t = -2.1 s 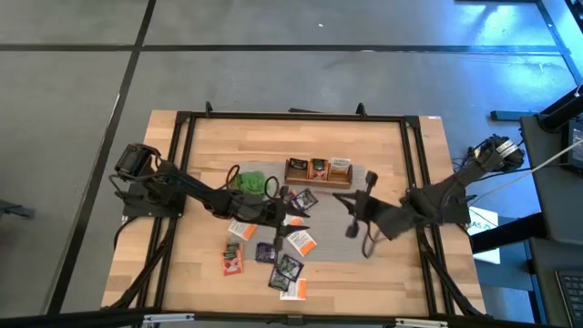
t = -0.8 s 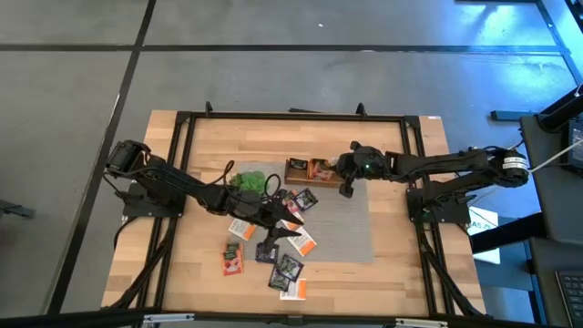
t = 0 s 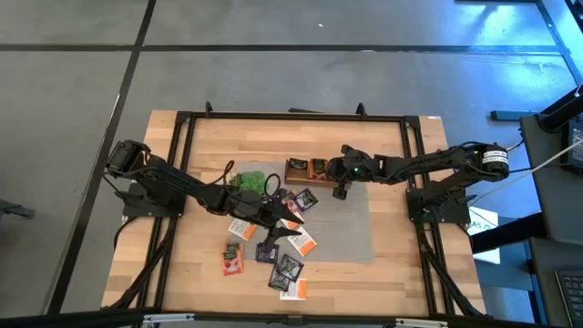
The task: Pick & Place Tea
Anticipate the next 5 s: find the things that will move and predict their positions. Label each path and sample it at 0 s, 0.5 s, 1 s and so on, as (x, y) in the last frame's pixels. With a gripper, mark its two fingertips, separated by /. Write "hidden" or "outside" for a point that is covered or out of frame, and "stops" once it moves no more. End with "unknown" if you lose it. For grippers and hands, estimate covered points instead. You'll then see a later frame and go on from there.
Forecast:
robot's left gripper: (304, 224)/(302, 234) (304, 224)/(302, 233) (303, 239)/(301, 248) (302, 240)/(302, 244) (302, 239)/(302, 243) (292, 232)/(294, 235) (292, 236)/(294, 238) (292, 237)/(294, 239) (293, 235)/(296, 237) (293, 235)/(299, 240) (293, 239)/(298, 242)
robot's right gripper: (324, 172)/(324, 172) (324, 167)/(326, 161) (319, 215)/(318, 208) (315, 244)/(313, 237) (310, 252)/(307, 245) (315, 255)/(312, 248) stops

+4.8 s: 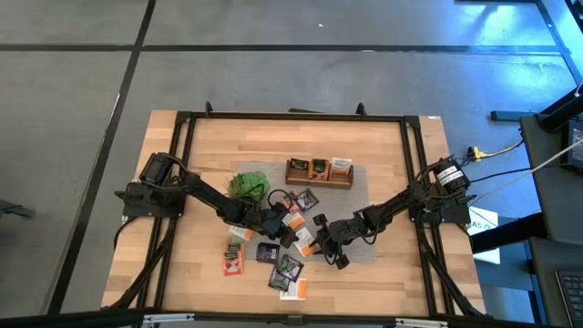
white and orange tea packet: (304, 241) (305, 241) (305, 241) (305, 242) (307, 244) (313, 247) (318, 250) (322, 251) (320, 248) (323, 241) (335, 203)
robot's left gripper: (293, 237)/(299, 241) (293, 238)/(299, 242) (296, 240)/(299, 241) (293, 240)/(294, 241) (297, 239)/(297, 239) (305, 243)/(305, 243) (312, 248)/(312, 249) (313, 248)/(313, 249) (313, 247)/(314, 247) (315, 241)/(315, 244) (312, 230)/(312, 235)
robot's right gripper: (317, 256)/(314, 249) (317, 255)/(314, 249) (317, 255)/(314, 249) (317, 255)/(314, 248) (315, 256)/(311, 249) (320, 250)/(317, 242) (322, 249)/(319, 241) (325, 250)/(323, 243) (323, 245)/(323, 244) (322, 242)/(322, 241) (340, 198)/(340, 198)

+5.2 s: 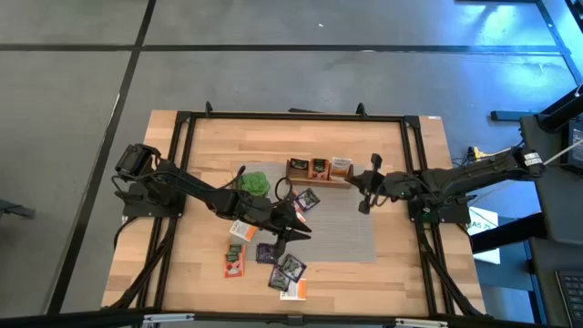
robot's left gripper: (312, 232)/(311, 237) (311, 235)/(310, 240) (311, 235)/(310, 240) (311, 235)/(310, 240) (307, 238)/(306, 244) (298, 233)/(299, 238) (292, 232)/(293, 236) (287, 231)/(288, 236) (289, 231)/(290, 236) (289, 227)/(289, 232) (289, 226)/(289, 231)
robot's right gripper: (344, 180)/(344, 180) (343, 168)/(343, 168) (339, 166)/(340, 165) (344, 159)/(347, 153) (333, 184)/(334, 178) (322, 215)/(320, 208) (307, 217)/(306, 210) (298, 227)/(296, 219) stops

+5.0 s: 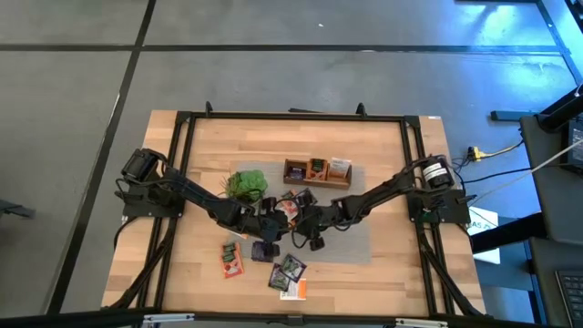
white and orange tea packet: (288, 219) (288, 218) (289, 217) (300, 216) (316, 209) (326, 219) (329, 221) (329, 216) (327, 218) (326, 220) (326, 228)
robot's left gripper: (289, 226)/(289, 231) (289, 227)/(289, 232) (289, 227)/(289, 232) (293, 220)/(295, 224) (306, 226)/(308, 230) (318, 221)/(319, 224) (318, 225)/(319, 227) (318, 222)/(319, 223) stops
robot's right gripper: (295, 231)/(293, 220) (296, 227)/(295, 221) (295, 225)/(295, 223) (304, 224)/(304, 223) (322, 217)/(322, 216) (333, 229)/(333, 227) (335, 230)/(335, 228) (336, 226)/(336, 224) (334, 227)/(334, 225) (333, 230)/(333, 228) (335, 243)/(334, 236)

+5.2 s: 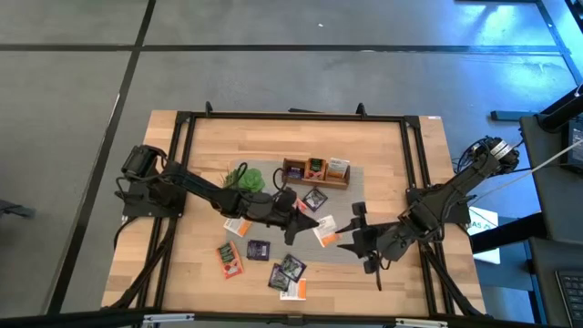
white and orange tea packet: (326, 231) (323, 233) (320, 235) (319, 236) (326, 220) (336, 195) (339, 175) (338, 169) stops
robot's right gripper: (337, 245)/(335, 232) (331, 236)/(332, 219) (324, 236)/(324, 219) (320, 232)/(320, 228) (322, 228)/(322, 228) (338, 197)/(338, 197) (344, 172)/(344, 172) (346, 165)/(346, 165) (343, 167)/(343, 167) (341, 171)/(342, 169) (341, 173)/(343, 167)

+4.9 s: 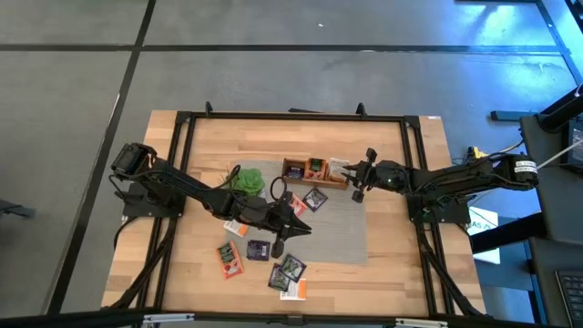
robot's left gripper: (312, 230)/(311, 232) (311, 230)/(311, 232) (311, 230)/(311, 232) (311, 228)/(311, 230) (311, 228)/(311, 230) (309, 222)/(309, 225) (313, 213)/(313, 215) (312, 207)/(313, 209) (312, 207)/(312, 209) stops
robot's right gripper: (341, 173)/(343, 167) (341, 173)/(343, 167) (341, 173)/(343, 167) (341, 173)/(343, 167) (341, 173)/(343, 167) (341, 173)/(343, 167) (341, 171)/(343, 166) (341, 172)/(343, 166) (339, 176)/(341, 171) (328, 184)/(330, 178) (334, 199)/(337, 194)

